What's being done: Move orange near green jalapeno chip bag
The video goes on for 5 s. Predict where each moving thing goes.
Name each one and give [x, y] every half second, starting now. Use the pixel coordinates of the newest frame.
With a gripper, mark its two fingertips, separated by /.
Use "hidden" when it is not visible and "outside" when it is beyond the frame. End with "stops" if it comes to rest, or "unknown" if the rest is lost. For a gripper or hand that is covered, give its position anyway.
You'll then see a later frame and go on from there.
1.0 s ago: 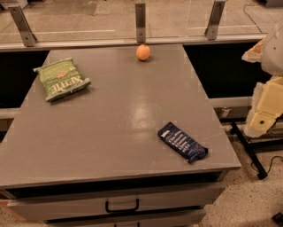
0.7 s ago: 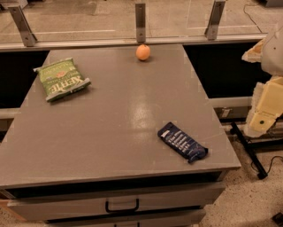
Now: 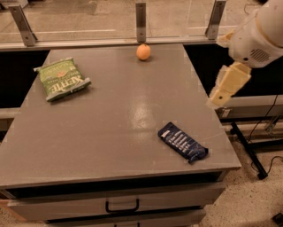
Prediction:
orange: [143, 52] [143, 52] [143, 52] [143, 52] [143, 52] [143, 52] [143, 52] [143, 52] [142, 52] [139, 45] [131, 38]
robot gripper: [211, 106]/[218, 42] [185, 84]/[201, 28] [169, 74]/[191, 21] [161, 73]/[187, 27] [149, 69]/[175, 35] [139, 65]/[165, 39] [133, 59]/[157, 40] [132, 56]/[151, 43] [134, 55]/[142, 47] [131, 48]/[139, 41] [124, 43]/[131, 34]

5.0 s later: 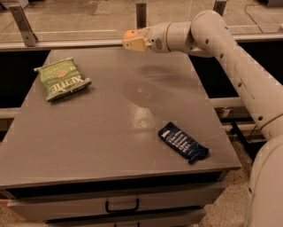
orange: [131, 38] [127, 44] [114, 60] [107, 73] [100, 83] [97, 85] [99, 86] [107, 83] [116, 75] [112, 76] [107, 83]
robot gripper: [124, 43]/[131, 34] [119, 49]/[127, 39] [107, 66]/[114, 55] [100, 79]/[106, 68] [93, 89]/[99, 77] [88, 94]/[96, 78] [84, 101]/[96, 75] [94, 89]/[112, 54] [111, 66]/[131, 24] [122, 51]/[144, 8] [134, 38]/[157, 0]

